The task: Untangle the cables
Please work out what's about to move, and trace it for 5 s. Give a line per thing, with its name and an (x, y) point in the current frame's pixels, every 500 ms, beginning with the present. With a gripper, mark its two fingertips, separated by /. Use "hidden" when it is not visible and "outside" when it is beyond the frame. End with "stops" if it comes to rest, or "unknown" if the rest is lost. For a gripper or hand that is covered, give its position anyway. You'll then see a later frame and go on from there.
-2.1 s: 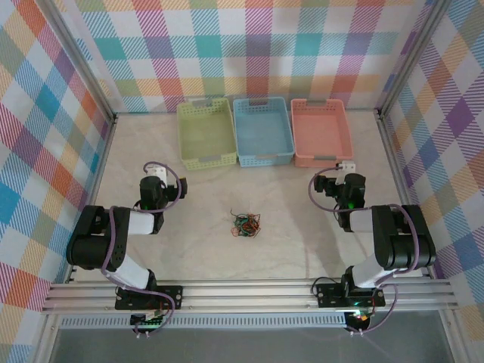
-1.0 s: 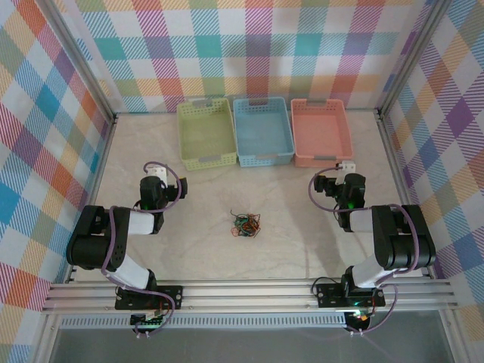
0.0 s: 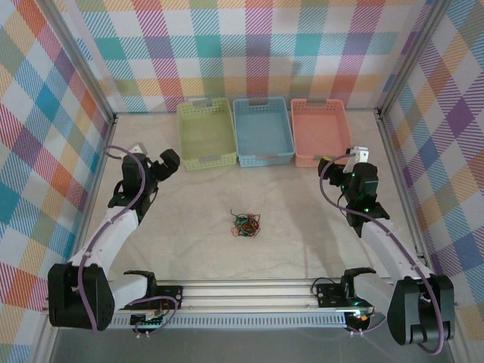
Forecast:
black cable: (244, 222) (244, 222) (244, 222) (244, 222) (244, 222) (244, 222) (245, 220) (247, 218) (249, 215) (247, 207) (240, 197)
orange cable: (247, 226) (247, 226) (247, 226) (247, 226) (247, 226) (248, 226) (248, 225) (249, 223) (251, 219) (249, 209) (242, 199)
green cable: (245, 225) (245, 225) (245, 225) (245, 225) (245, 225) (245, 225) (246, 225) (246, 223) (247, 220) (247, 212) (242, 201)
black cable: (247, 226) (247, 226) (247, 226) (247, 226) (247, 226) (248, 226) (249, 226) (250, 224) (252, 221) (249, 211) (242, 199)
robot's left gripper: (151, 168)/(171, 154) (200, 187)/(215, 175) (219, 197)/(235, 190) (222, 204)/(235, 200) (225, 209)/(236, 206) (233, 211)/(236, 210) (236, 207)/(236, 207) (237, 198)/(238, 198) (243, 195)/(243, 195) (244, 195)/(244, 195) (226, 189)/(226, 189)
robot's right gripper: (325, 159)/(349, 161) (271, 169)/(288, 167) (250, 197)/(262, 192) (258, 194)/(270, 188) (259, 192)/(272, 187) (259, 192)/(272, 187) (259, 193)/(271, 187) (243, 207)/(252, 197) (243, 204)/(250, 196) (244, 202)/(249, 197) (247, 196)/(253, 191)

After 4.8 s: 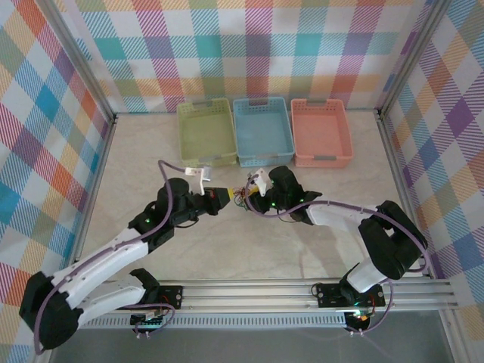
black cable: (242, 197) (238, 197) (242, 209) (247, 221) (245, 207) (240, 200) (225, 195) (208, 191) (196, 192) (212, 201) (226, 201)
orange cable: (244, 198) (240, 200) (244, 214) (248, 228) (246, 209) hidden (245, 206) (241, 206) (241, 202) (237, 209) (235, 213)
green cable: (244, 201) (240, 202) (242, 215) (244, 228) (244, 213) hidden hidden (241, 209) (240, 206) (236, 214) (235, 217)
black cable: (244, 199) (239, 200) (243, 214) (247, 228) (246, 212) hidden hidden (240, 208) (240, 205) (235, 212) (233, 215)
robot's left gripper: (232, 191)/(232, 191) (225, 189)/(226, 189) (233, 192)/(233, 192) (245, 199)/(245, 199) (239, 195)/(239, 196) (222, 186)/(222, 186) (188, 179)/(189, 179) (159, 175)/(159, 175) (144, 177)/(144, 177) (191, 187)/(191, 187) (206, 184)/(207, 184)
robot's right gripper: (245, 198)/(251, 193) (247, 199)/(255, 192) (238, 217)/(244, 202) (236, 213)/(239, 204) (237, 205)/(239, 200) (238, 203)/(241, 198) (239, 202)/(242, 196) (241, 200)/(245, 194) (246, 198)/(250, 193) (242, 208)/(248, 196) (239, 210)/(244, 199)

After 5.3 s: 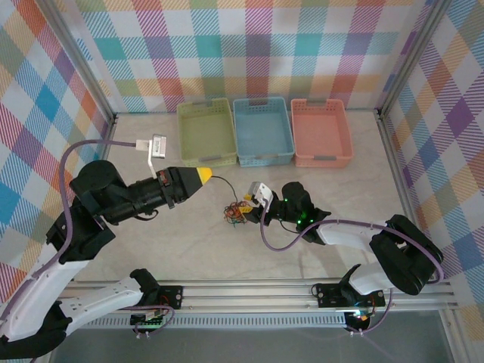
black cable: (232, 194) (239, 188) (243, 183) (239, 181) (234, 178) (230, 173) (226, 155) (219, 139) (213, 130) (216, 131) (219, 140)
orange cable: (236, 213) (239, 206) (242, 200) (246, 200) (250, 200) (253, 200) stops
green cable: (235, 216) (237, 209) (240, 204) (246, 204) (251, 204) (256, 203) stops
black cable: (234, 214) (237, 208) (240, 204) (244, 204) (247, 205) stops
robot's left gripper: (214, 171)/(214, 171) (232, 165)/(232, 165) (226, 160)/(226, 160) (198, 150)/(198, 150) (185, 145)/(185, 145) (211, 139)/(211, 139) (212, 111)/(212, 111) (202, 79)/(202, 79) (203, 72)/(203, 72) (195, 96)/(215, 85) (194, 140)/(211, 131)
robot's right gripper: (240, 208)/(244, 198) (243, 201)/(248, 193) (251, 193)/(256, 188) (265, 188)/(271, 184) (274, 187)/(281, 184) (274, 186)/(283, 182) (281, 182)/(290, 180) (281, 182)/(290, 180) (280, 182)/(289, 180) (279, 183)/(289, 180) (271, 185)/(281, 181)

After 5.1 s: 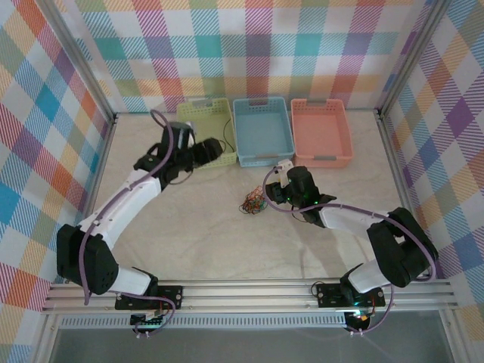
green cable: (256, 203) (256, 203) (256, 203) (256, 203) (256, 204) (255, 204) (255, 204) (253, 204) (248, 203) (243, 206) (241, 211)
robot's left gripper: (202, 155)/(218, 147) (229, 186)/(241, 182) (233, 192)/(243, 189) (234, 198)/(244, 194) (239, 200)/(249, 196) (237, 199)/(247, 196) (242, 202)/(250, 200) (244, 201)/(244, 201) (237, 201)/(237, 201) (231, 197)/(235, 196) (231, 190)/(244, 189)
robot's right gripper: (268, 185)/(278, 181) (260, 189)/(267, 185) (257, 192)/(262, 190) (259, 191)/(260, 190) (258, 191)/(258, 191) (255, 191)/(256, 190) (255, 190)/(255, 190) (258, 188)/(258, 188) (282, 178)/(283, 178) (276, 180)/(276, 180) (261, 186)/(261, 186)

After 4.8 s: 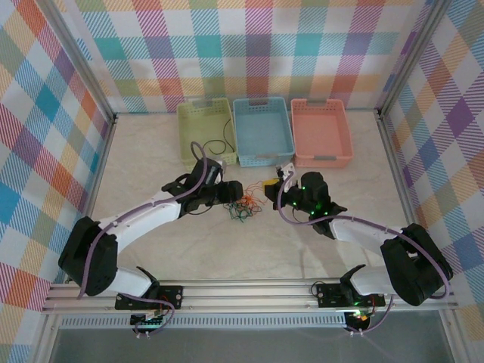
robot's left gripper: (226, 193)/(240, 191) (235, 194)/(250, 192) (239, 199)/(250, 199) (243, 197)/(245, 197) (240, 199)/(240, 199) (236, 198)/(249, 197) (237, 198)/(250, 195) (231, 200)/(244, 193) (240, 196)/(251, 189) (247, 199)/(255, 192) (250, 199)/(251, 198)
robot's right gripper: (263, 184)/(263, 184) (259, 187)/(259, 187) (259, 188)/(259, 188) (258, 190)/(258, 190) (275, 177)/(275, 177) (278, 180)/(278, 180) (270, 183)/(271, 183) stops

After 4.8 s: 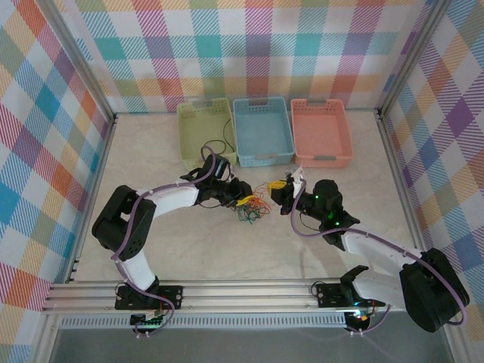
orange cable: (259, 200) (261, 198) (263, 196) (264, 194) (264, 192) (264, 190) (259, 194) (258, 195) (259, 193) (260, 191) (261, 189)
robot's left gripper: (249, 199)/(253, 195) (250, 199)/(250, 199) (244, 197)/(244, 197) (229, 191)/(230, 191) (217, 190)/(217, 190) (215, 190)/(215, 190) (213, 196)/(226, 189) (234, 185)/(248, 184) (248, 191)/(262, 195) (264, 192)/(278, 197) (272, 196)/(276, 198)
robot's right gripper: (268, 186)/(269, 185) (275, 182)/(275, 181) (305, 173)/(305, 173) (316, 173)/(316, 173) (322, 169)/(322, 169) (360, 155)/(361, 155) (303, 158)/(304, 157) (282, 172)/(282, 171) (285, 163)/(285, 163) (293, 157)/(293, 158) (300, 152)/(300, 152)

